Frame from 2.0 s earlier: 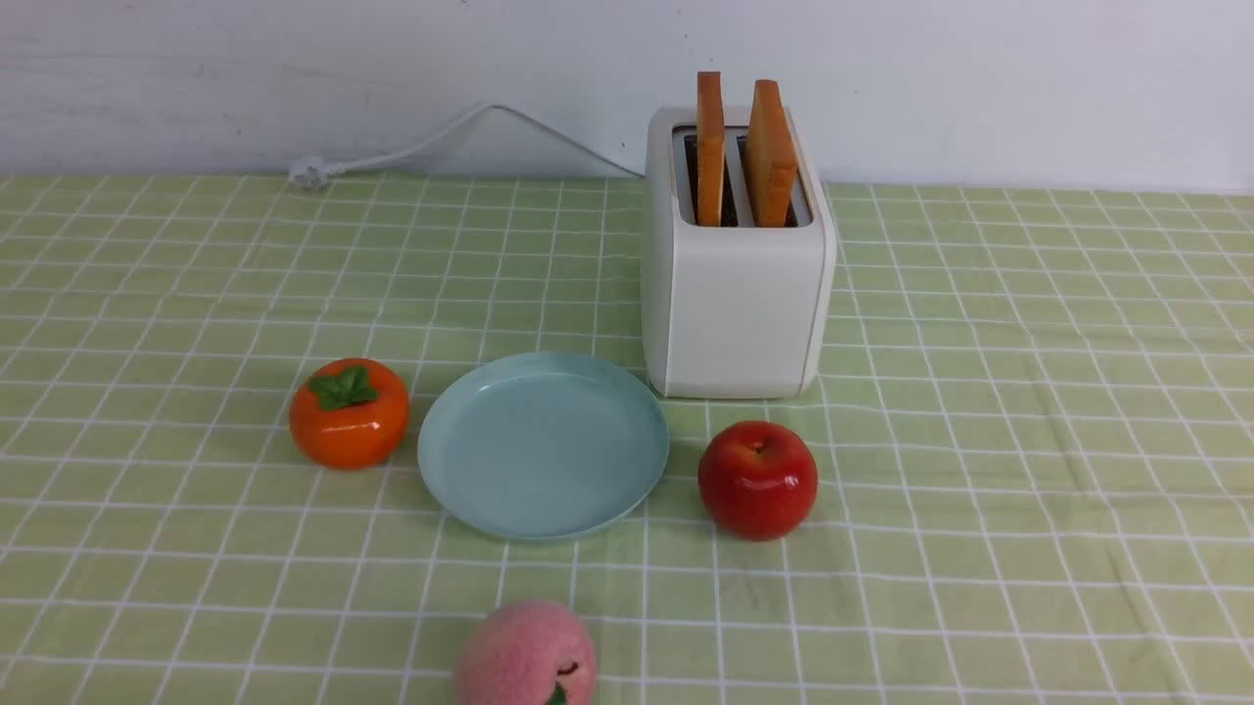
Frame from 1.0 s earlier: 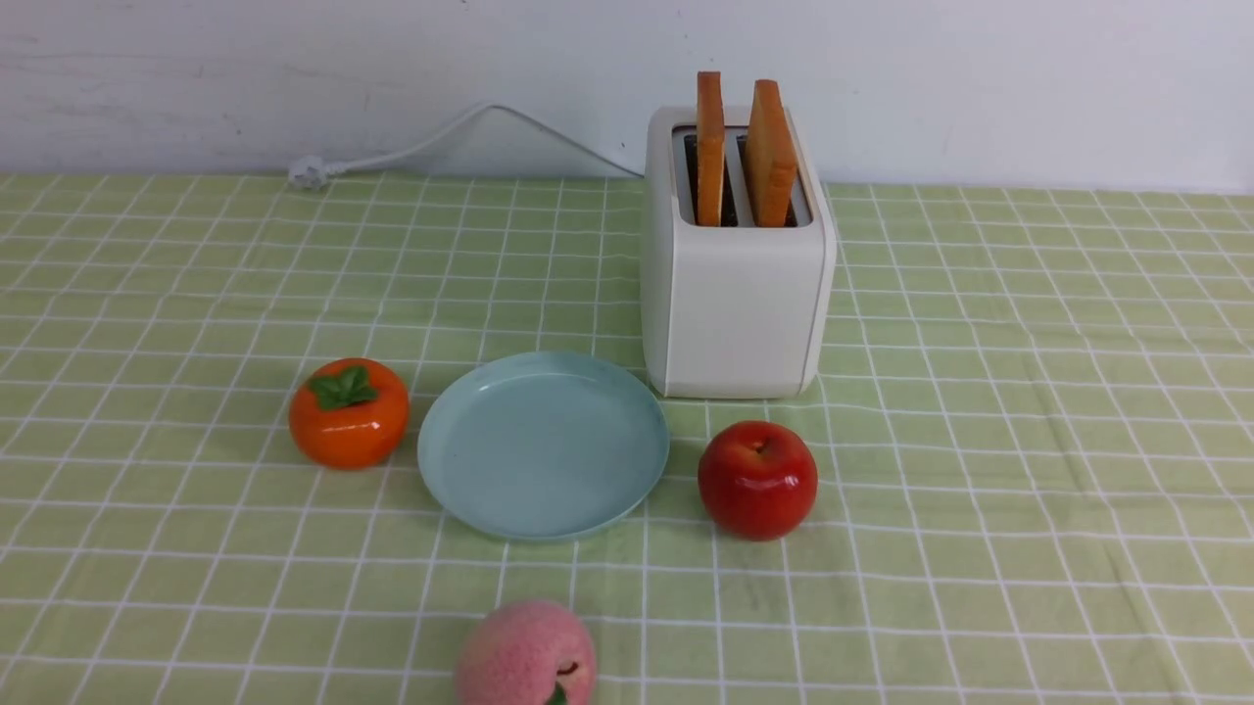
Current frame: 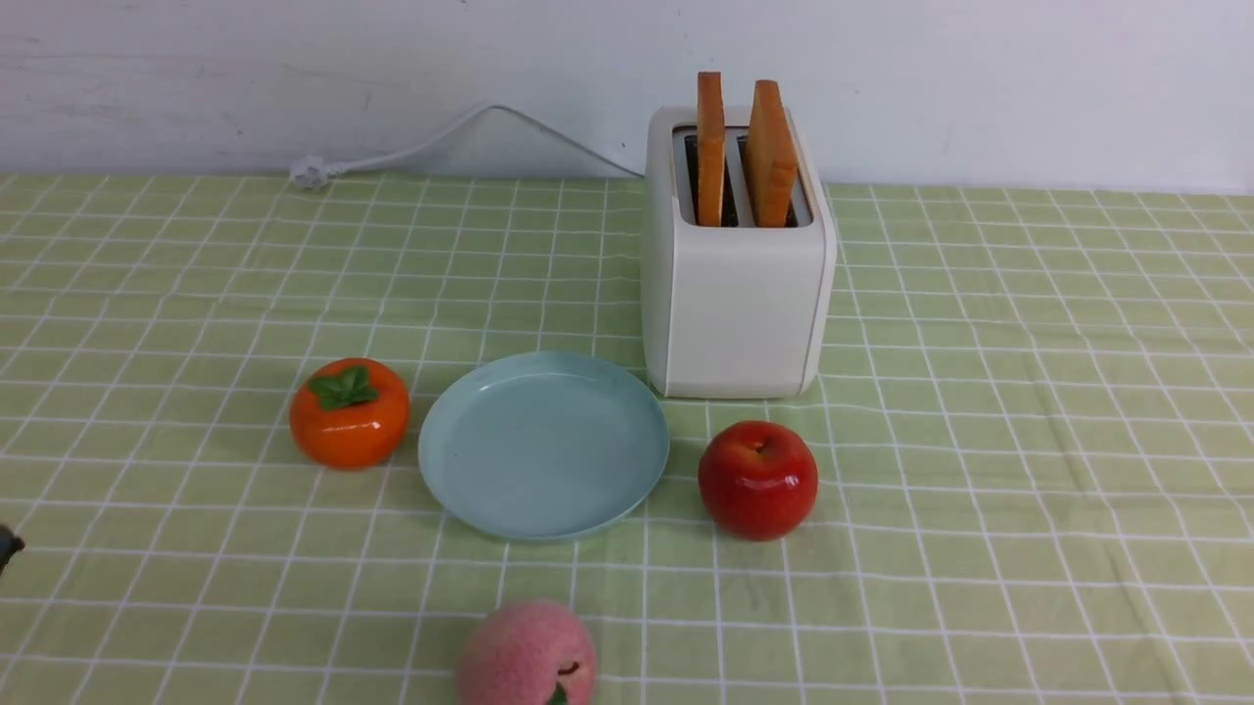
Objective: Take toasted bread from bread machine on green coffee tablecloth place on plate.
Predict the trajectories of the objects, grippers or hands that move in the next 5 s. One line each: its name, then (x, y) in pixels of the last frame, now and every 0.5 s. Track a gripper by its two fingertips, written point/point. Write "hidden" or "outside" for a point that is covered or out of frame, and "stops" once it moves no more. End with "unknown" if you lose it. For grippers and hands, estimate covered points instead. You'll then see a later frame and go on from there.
toasted bread slice: (709, 172) (709, 172) (709, 172) (709, 172) (709, 172) (711, 155) (694, 103) (605, 97) (566, 362) (575, 431) (572, 437)
pink peach: (527, 664) (527, 664) (527, 664) (528, 663) (530, 662) (539, 651) (547, 636) stops
robot's left gripper: outside (174, 396)/(174, 396) (400, 194)/(400, 194) (699, 172)/(727, 179) (697, 114)/(769, 127) (709, 135)/(729, 138) outside (578, 38)/(594, 41) (519, 301)/(531, 300) (525, 379)/(535, 376) (481, 392)/(528, 379)
robot's right gripper: outside outside outside outside outside outside outside outside outside outside (1252, 540)/outside

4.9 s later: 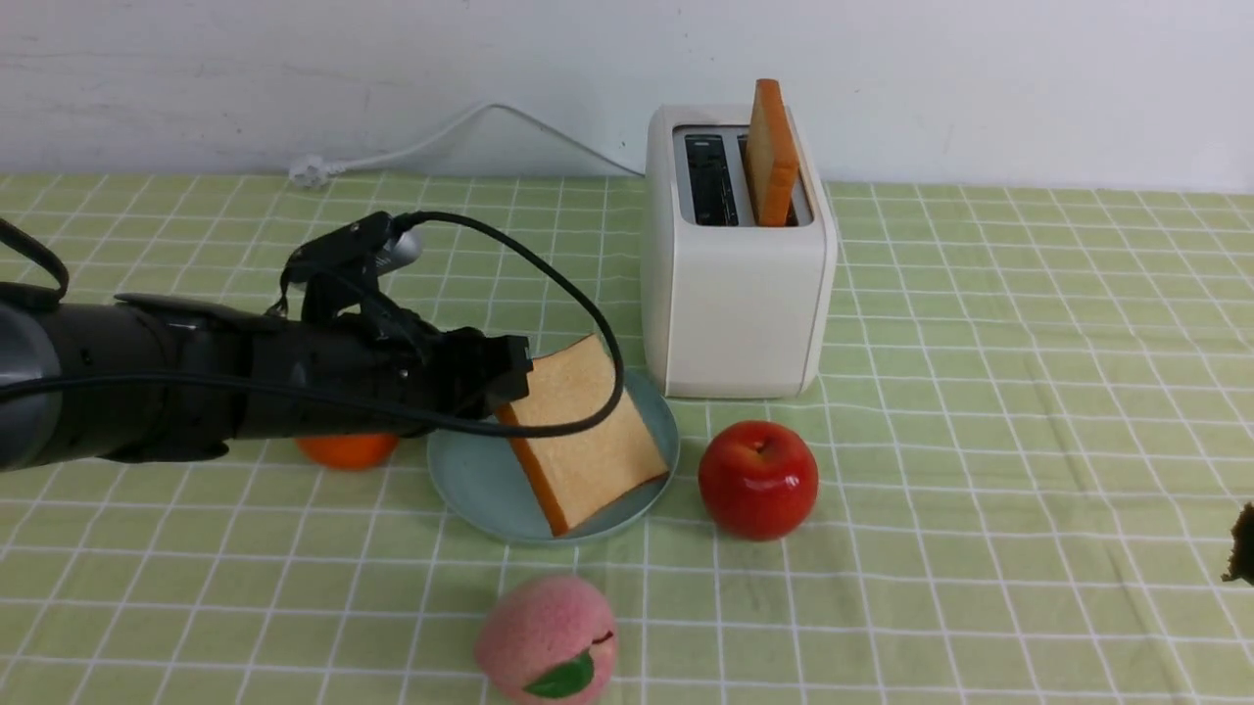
toasted bread slice: (578, 433) (547, 454) stops
toasted bread slice: (770, 174) (770, 174) (770, 174) (770, 174) (751, 186) (657, 247) (562, 308) (515, 360) (539, 398) (562, 437) (562, 437)
robot's left gripper: (496, 391)/(522, 384) (358, 264)/(452, 238) (395, 380)/(395, 380) (256, 609)/(256, 609) (219, 563)/(219, 563) (219, 563)/(219, 563) (198, 544)/(198, 544) (182, 532)/(183, 533) (192, 542)/(195, 543) (192, 542)/(196, 544) (189, 534)/(189, 534)
robot's right gripper: (1252, 538)/outside (1228, 523)/(1230, 521) (1026, 346)/(1028, 345) (825, 143)/(862, 140) (753, 168)/(817, 163) (775, 152)/(792, 151) (766, 70)/(785, 73) (498, 340)/(516, 340) (501, 366)/(526, 367) (570, 318)/(628, 318) (917, 355)/(921, 354)

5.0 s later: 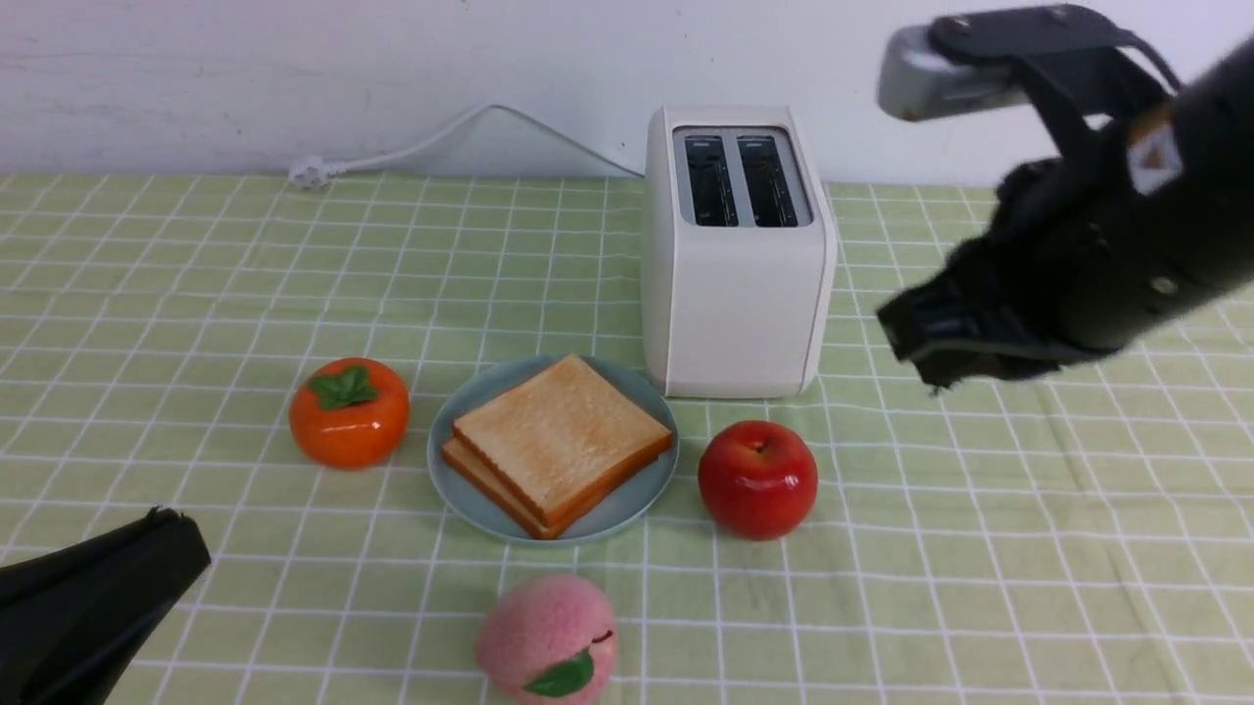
robot's left gripper: (189, 534)/(189, 534) (150, 528)/(150, 528) (150, 527)/(150, 528) (150, 527)/(150, 527) (149, 526)/(149, 526) (148, 525)/(150, 527) (125, 513)/(129, 516) (9, 584)/(9, 584) outside outside outside
robot's right gripper: (917, 355)/(921, 354) outside outside outside outside stops

